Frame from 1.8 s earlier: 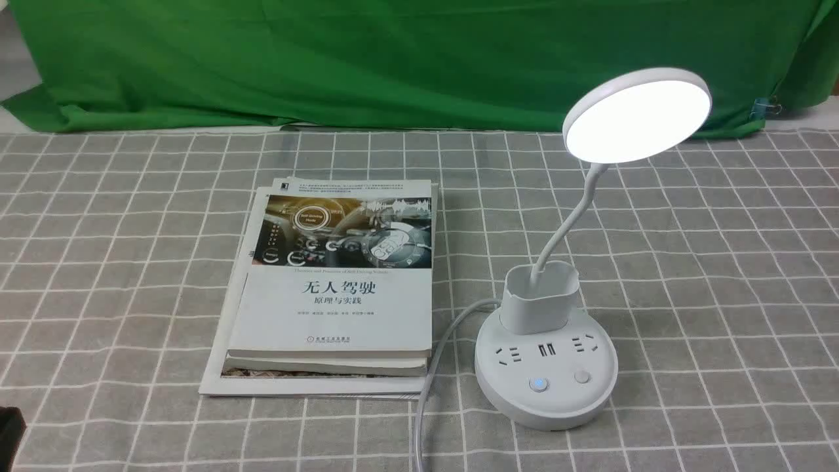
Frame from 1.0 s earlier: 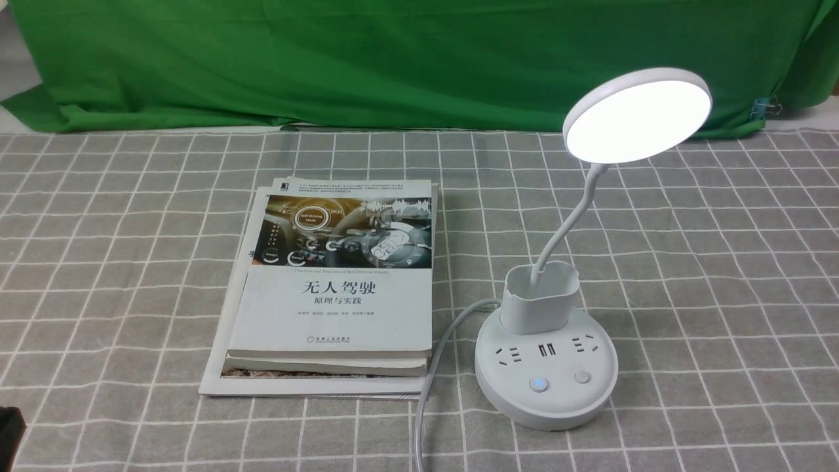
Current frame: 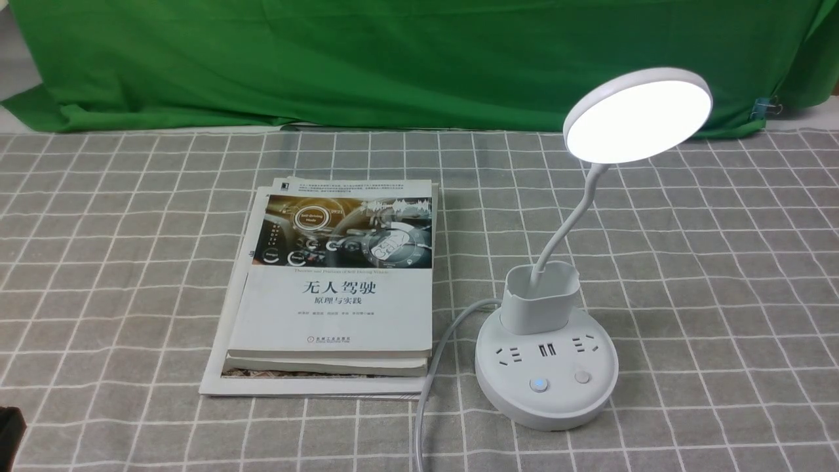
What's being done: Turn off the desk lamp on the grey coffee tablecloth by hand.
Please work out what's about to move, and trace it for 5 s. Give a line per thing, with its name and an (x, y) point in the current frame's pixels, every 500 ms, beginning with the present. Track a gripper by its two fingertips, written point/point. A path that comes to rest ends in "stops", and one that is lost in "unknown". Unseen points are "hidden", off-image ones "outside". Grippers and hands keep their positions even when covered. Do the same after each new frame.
robot's right gripper: outside outside (738, 410)/(749, 411) (616, 375)/(619, 374) (596, 363)/(599, 362) (593, 356)/(595, 355) (590, 344)/(592, 343) (575, 365)/(577, 364) (560, 347)/(563, 345) (568, 374)/(571, 372) (569, 364)/(571, 362)

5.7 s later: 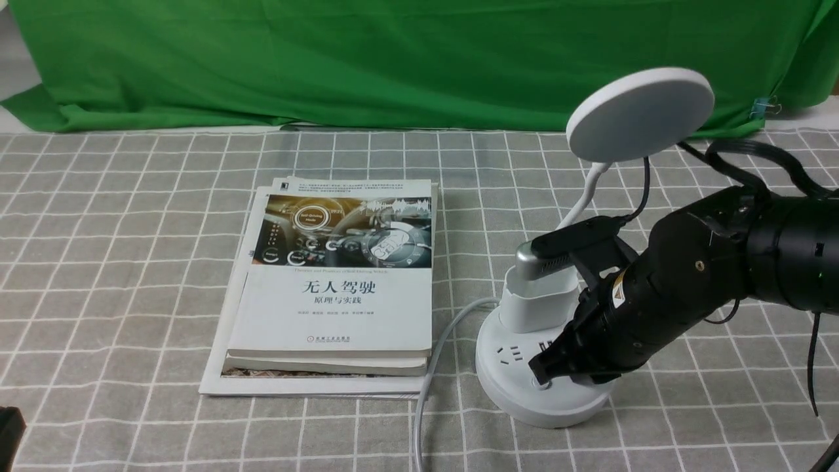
robot's right gripper: (566, 372)/(569, 371) (572, 345)/(575, 344) (570, 337)/(573, 336) (624, 379)/(626, 378) (716, 351)/(719, 350) outside outside outside outside outside outside

